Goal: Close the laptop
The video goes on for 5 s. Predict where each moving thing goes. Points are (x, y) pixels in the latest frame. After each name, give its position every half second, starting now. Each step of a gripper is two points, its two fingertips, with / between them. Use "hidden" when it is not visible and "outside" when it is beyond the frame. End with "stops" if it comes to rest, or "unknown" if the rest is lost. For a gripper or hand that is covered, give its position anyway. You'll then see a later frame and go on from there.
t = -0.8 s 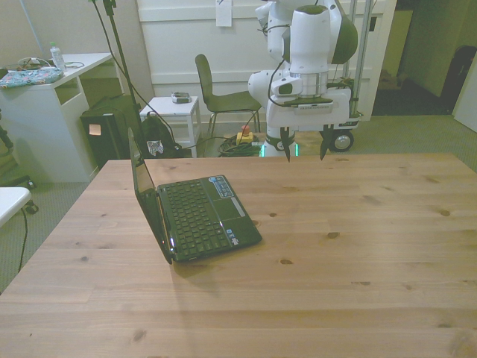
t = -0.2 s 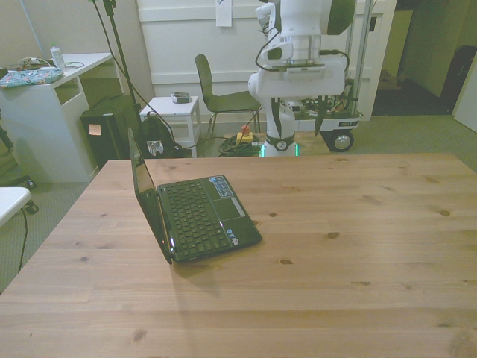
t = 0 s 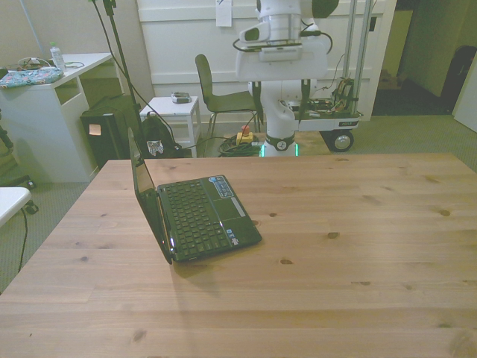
black laptop: (192, 212) (192, 212) (192, 212) (192, 212) (192, 212) (192, 212) (192, 212) (192, 212) (193, 212) (202, 211) (206, 211)
robot gripper: (262, 125)/(300, 124) (195, 98)/(233, 96) (141, 99)/(171, 100) (96, 103)/(121, 106) (90, 123)/(114, 126) (83, 142)/(106, 147) (84, 156)/(105, 161) (100, 164)/(114, 168) (135, 177)/(139, 177) (198, 196)/(201, 195) (229, 195)/(232, 194)

